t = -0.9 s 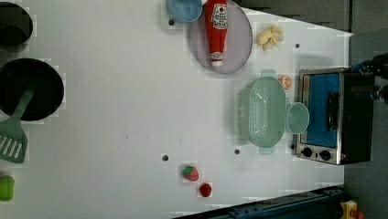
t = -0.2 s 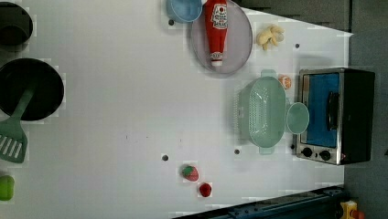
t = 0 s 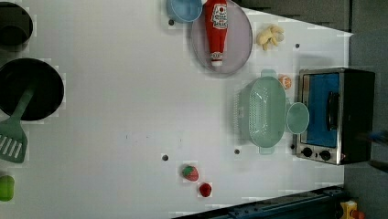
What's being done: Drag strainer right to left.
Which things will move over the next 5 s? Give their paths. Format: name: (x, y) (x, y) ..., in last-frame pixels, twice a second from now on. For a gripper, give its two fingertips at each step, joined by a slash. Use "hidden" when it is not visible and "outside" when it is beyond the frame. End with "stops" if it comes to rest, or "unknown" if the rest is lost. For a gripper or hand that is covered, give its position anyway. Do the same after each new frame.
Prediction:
green oval strainer: (263, 113) (263, 113) (263, 113) (262, 112) (253, 113) (245, 113) (236, 119) (218, 118) (187, 122) (177, 121) (166, 119)
black robot gripper: (358, 137)/(369, 163) (297, 119)/(305, 145) (254, 105)/(259, 130) (249, 102)/(250, 129) (241, 103)/(241, 131) (231, 103)/(232, 133) (221, 106)/(223, 137) (201, 105)/(203, 137) (167, 107)/(170, 135) (152, 109)/(155, 138) (141, 107)/(144, 137)

